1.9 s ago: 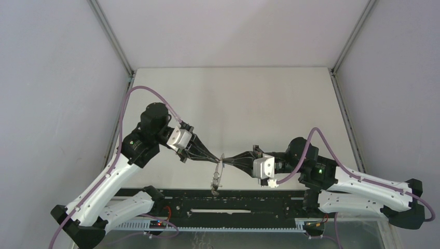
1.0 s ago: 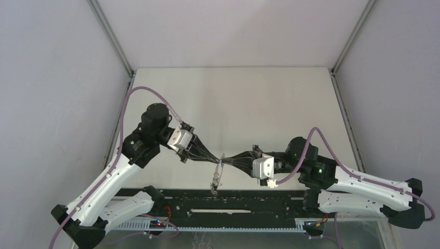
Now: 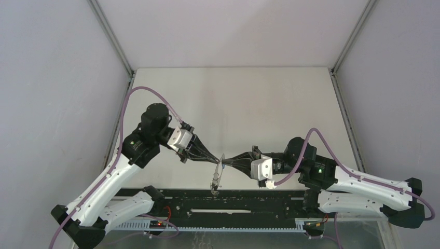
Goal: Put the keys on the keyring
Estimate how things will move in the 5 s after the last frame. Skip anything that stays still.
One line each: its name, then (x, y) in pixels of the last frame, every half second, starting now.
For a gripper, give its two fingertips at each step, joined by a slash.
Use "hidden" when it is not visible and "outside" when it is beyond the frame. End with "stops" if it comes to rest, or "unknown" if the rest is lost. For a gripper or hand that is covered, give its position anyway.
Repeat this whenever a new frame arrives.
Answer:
metal keyring plate with small rings: (218, 174) (217, 175) (217, 175) (216, 177) (215, 179) (216, 180) (219, 173) (225, 157) (225, 153) (224, 154) (226, 142)
blue-headed key: (224, 164) (223, 164) (223, 164) (222, 166) (220, 167) (220, 165) (221, 161) (221, 144) (220, 140) (218, 136) (218, 132)
robot's left gripper: (218, 162)/(218, 162) (218, 162)/(218, 162) (218, 163)/(218, 163) (217, 164)/(217, 164) (216, 166)/(216, 166) (217, 168)/(217, 168) (218, 166)/(218, 166) (222, 152)/(222, 152) (223, 143)/(223, 143) (222, 139)/(222, 139) (222, 135)/(222, 135)
robot's right gripper: (222, 162)/(222, 162) (221, 163)/(221, 163) (219, 162)/(219, 162) (217, 162)/(217, 162) (216, 163)/(216, 163) (211, 160)/(211, 160) (211, 158)/(211, 158) (211, 146)/(210, 138) (210, 139)/(208, 133) (208, 134)/(206, 130) (206, 129)/(203, 125)

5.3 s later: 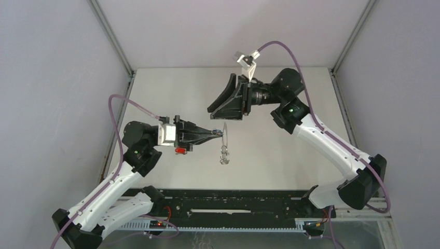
metal keyring plate with small rings: (225, 143) (224, 144) (223, 145) (223, 145) (224, 145) (224, 145) (225, 146) (224, 147) (226, 147) (226, 149) (223, 156)
blue-headed key: (217, 131) (216, 131) (215, 131) (216, 133) (216, 133) (216, 133) (216, 133) (216, 133) (221, 135) (224, 138) (220, 142)
robot's left gripper: (221, 135)/(221, 135) (220, 132)/(220, 132) (220, 134)/(220, 134) (221, 136)/(221, 136) (221, 137)/(221, 137) (221, 136)/(221, 136) (222, 136)/(222, 136) (222, 135)/(222, 135) (216, 129)/(218, 148) (215, 120)/(217, 147) (222, 136)/(219, 156)
robot's right gripper: (211, 115)/(208, 109) (232, 137)/(232, 124) (222, 139)/(222, 130) (223, 136)/(223, 129) (222, 136)/(222, 131) (222, 140)/(221, 132) (219, 139)/(219, 134) (219, 133)/(219, 133) (225, 134)/(225, 134) (224, 139)/(224, 139) (218, 144)/(218, 144)

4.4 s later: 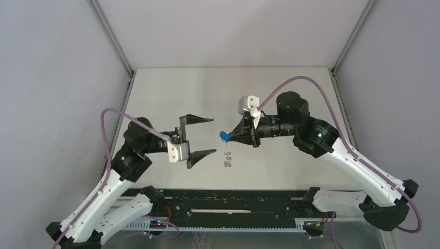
metal keyring plate with small rings: (227, 148) (224, 155) (221, 158) (222, 157) (223, 160) (221, 162) (220, 163) (221, 162) (225, 157) (223, 155) (220, 157)
blue-headed key: (224, 137) (221, 142) (218, 145) (218, 145) (218, 148) (217, 150) (215, 152) stops
robot's left gripper: (214, 121)/(216, 149) (222, 135)/(219, 157) (220, 144)/(220, 147) (215, 139)/(215, 144) (215, 144)/(213, 153) (216, 152)/(214, 158) (215, 155)/(215, 155) (215, 154)/(215, 154) (215, 154)/(215, 155) (214, 142)/(214, 155) (216, 146)/(216, 151)
robot's right gripper: (225, 138)/(225, 138) (218, 143)/(218, 143) (219, 148)/(219, 148) (222, 143)/(222, 143) (221, 150)/(221, 150) (219, 153)/(219, 153) (219, 153)/(219, 153) (220, 147)/(220, 147) stops

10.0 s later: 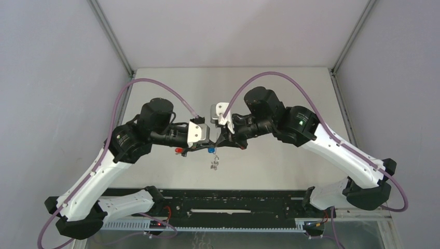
robot's left gripper: (215, 146)/(215, 146) (213, 135)/(213, 149) (212, 138)/(212, 151) (213, 136)/(213, 147) (213, 136)/(214, 150) (215, 136)/(216, 149) (212, 141)/(212, 151) (213, 142)/(213, 149) (212, 136)/(213, 147) (217, 146)/(217, 146) (215, 150)/(215, 150)

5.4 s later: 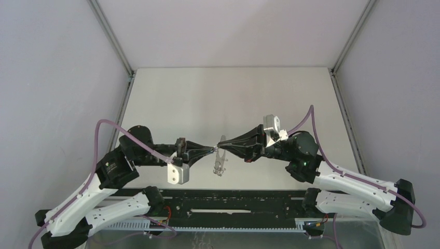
robot's right gripper: (218, 143)/(218, 143) (218, 144)/(218, 144) (219, 145)/(219, 145) (217, 149)/(217, 149) (217, 150)/(217, 150) (221, 144)/(223, 133) (216, 151)/(217, 143) (216, 152)/(216, 147) (214, 148)/(214, 148) (212, 148)/(212, 145) (214, 148)/(214, 145)

